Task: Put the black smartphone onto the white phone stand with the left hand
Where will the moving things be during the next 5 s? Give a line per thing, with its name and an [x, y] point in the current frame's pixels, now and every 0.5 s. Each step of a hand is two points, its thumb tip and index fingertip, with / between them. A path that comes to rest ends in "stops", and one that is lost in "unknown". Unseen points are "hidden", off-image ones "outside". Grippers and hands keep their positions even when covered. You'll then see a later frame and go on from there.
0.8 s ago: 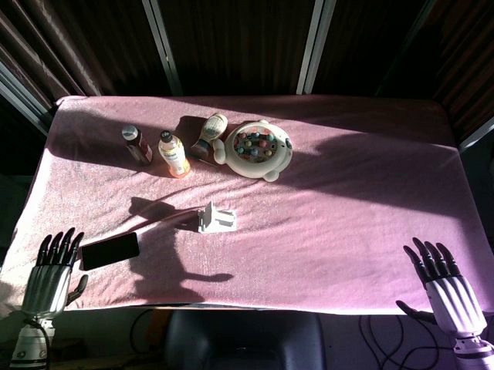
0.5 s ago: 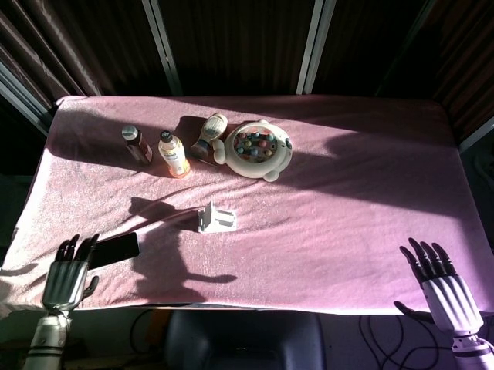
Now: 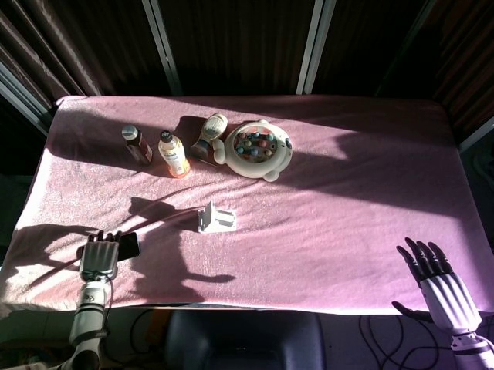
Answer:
black smartphone: [110, 251] [110, 251] [108, 252] [108, 252] [110, 250] [117, 232] [143, 212] [171, 197] [182, 202] [188, 207] [192, 209]
left robot hand: [113, 267]/[120, 231] [116, 262]/[125, 231] [115, 261]/[124, 230] [114, 261]/[123, 230] [116, 262]/[125, 228] [125, 247]/[128, 212] [147, 226]/[146, 190] [173, 210]/[168, 174] [184, 215]/[181, 180] [189, 218]/[185, 185] [194, 222]/[191, 188]

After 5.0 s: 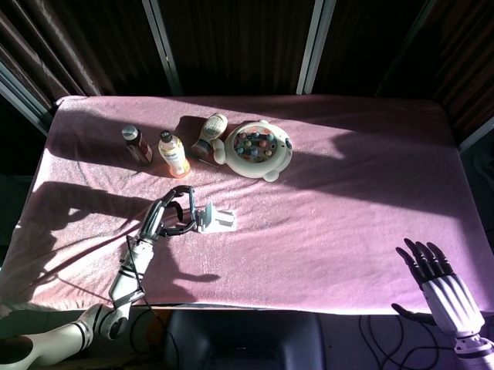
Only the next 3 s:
black smartphone: [192, 209] [196, 210] [199, 211] [202, 212] [204, 210] stops
left robot hand: [194, 222]/[191, 188] [198, 222]/[194, 190] [201, 224]/[198, 192] [204, 224]/[202, 192] [207, 218]/[196, 179] [194, 224]/[186, 177] [96, 247]/[86, 207]
right robot hand: [391, 304]/[396, 247] [392, 305]/[396, 248] [393, 306]/[398, 249] [395, 305]/[400, 248] [395, 304]/[401, 247] [396, 304]/[403, 247] [397, 297]/[408, 241]

